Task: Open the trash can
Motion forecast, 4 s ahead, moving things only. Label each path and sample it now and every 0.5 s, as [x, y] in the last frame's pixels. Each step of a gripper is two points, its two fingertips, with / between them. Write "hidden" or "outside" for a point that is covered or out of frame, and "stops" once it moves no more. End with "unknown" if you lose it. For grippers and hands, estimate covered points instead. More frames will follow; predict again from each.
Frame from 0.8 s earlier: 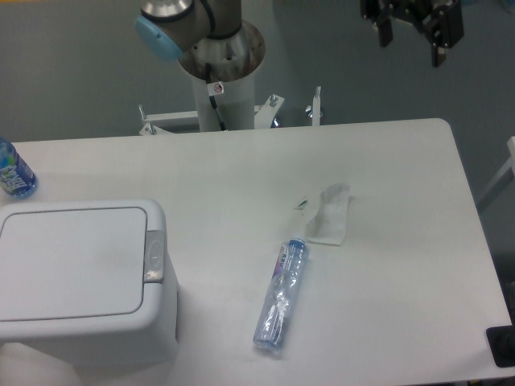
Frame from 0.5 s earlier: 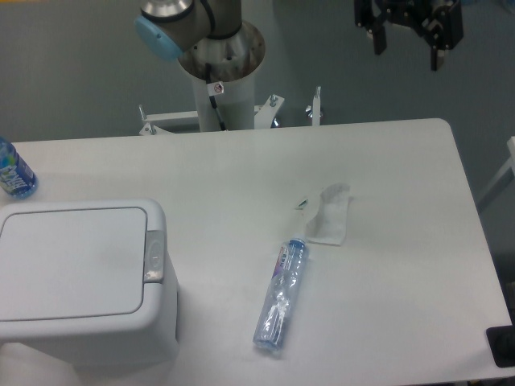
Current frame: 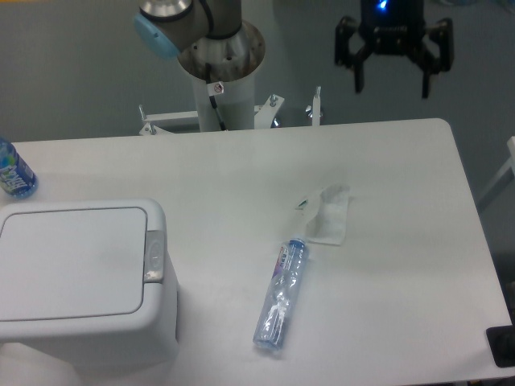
white trash can lid: [71, 262] [71, 262] [71, 262] [71, 262] [71, 262] [71, 262] [39, 249] [9, 244] [3, 248]
gripper: [423, 91]/[362, 87] [368, 158]/[303, 163] [294, 226]/[231, 232] [253, 248]/[190, 251] [236, 254]/[174, 257] [229, 259]/[167, 261] [229, 262]/[167, 265] [232, 264]/[168, 265] [367, 210]/[302, 226]

